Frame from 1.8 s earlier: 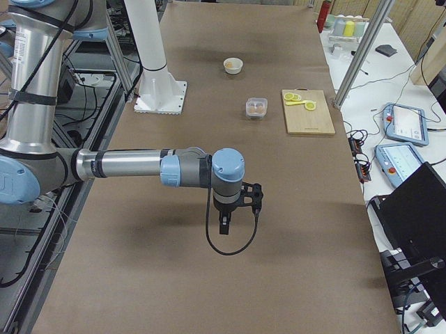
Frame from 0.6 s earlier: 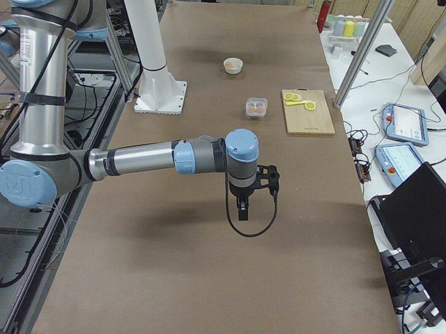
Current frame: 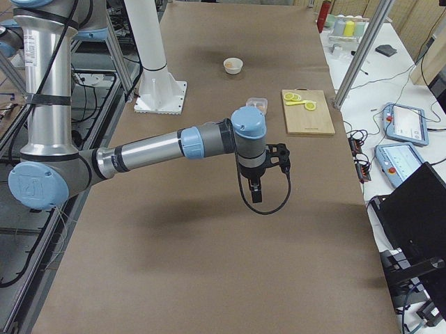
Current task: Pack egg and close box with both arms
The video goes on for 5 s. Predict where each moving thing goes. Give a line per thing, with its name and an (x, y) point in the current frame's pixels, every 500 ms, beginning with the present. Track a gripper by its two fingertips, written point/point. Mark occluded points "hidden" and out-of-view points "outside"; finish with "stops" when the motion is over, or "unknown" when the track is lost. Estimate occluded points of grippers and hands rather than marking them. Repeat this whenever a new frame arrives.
robot's left gripper: outside/(254, 0) outside/(259, 0) (267, 13)/(257, 18) (259, 36)/(246, 38) (250, 52)/(237, 54) (242, 62)/(229, 62) (239, 66)/(227, 66) (238, 68)/(226, 68) (235, 71)/(224, 71) (233, 74)/(222, 74) (233, 74)/(222, 74)
robot's right gripper: (253, 178)/(257, 201) (257, 169)/(263, 191) (257, 152)/(265, 171) (255, 146)/(263, 164) stops

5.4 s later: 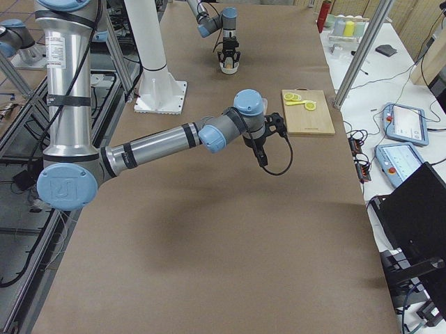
brown egg: (229, 66) (230, 65) (238, 64) (247, 64) (252, 65) (252, 69) (252, 74) (253, 81) (253, 87) hidden hidden
robot's left gripper: (232, 74)/(223, 74) (232, 73)/(225, 73) (243, 64)/(237, 65) (249, 64)/(242, 65) (255, 69)/(248, 70) (256, 74)/(249, 76) (253, 77)/(246, 79) (256, 82)/(249, 83) (255, 92)/(248, 94) (255, 97)/(248, 99) (257, 98)/(250, 101)

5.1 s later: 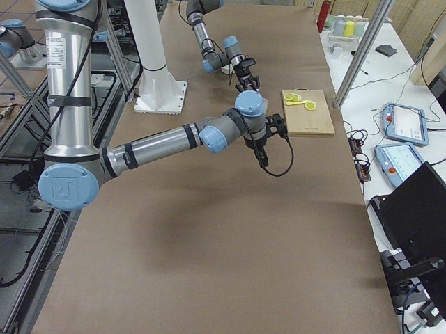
robot's left gripper: (257, 99)/(250, 102) (256, 100)/(249, 103) (257, 98)/(246, 102) (258, 96)/(246, 101) (262, 92)/(252, 96) (270, 75)/(260, 79) (269, 46)/(262, 50) (272, 24)/(265, 27) (271, 14)/(264, 17) (268, 13)/(261, 16) (265, 8)/(259, 11)
robot's right gripper: (255, 147)/(263, 166) (255, 147)/(263, 166) (255, 147)/(263, 165) (255, 147)/(263, 165) (256, 146)/(262, 165) (256, 141)/(260, 160) (258, 127)/(260, 144) (254, 118)/(254, 120) (252, 109)/(252, 109) (254, 95)/(254, 95) (257, 93)/(257, 93)

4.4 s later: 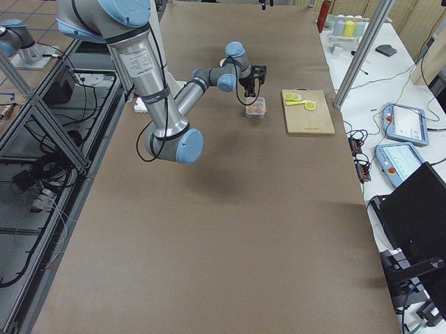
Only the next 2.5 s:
robot's left gripper: (269, 13)/(262, 16) (266, 9)/(260, 12) outside/(254, 1) outside stops
robot's right gripper: (254, 97)/(254, 97) (256, 93)/(256, 93) (264, 95)/(263, 100) (271, 106)/(272, 121) (268, 154)/(272, 172) (237, 208)/(240, 231)

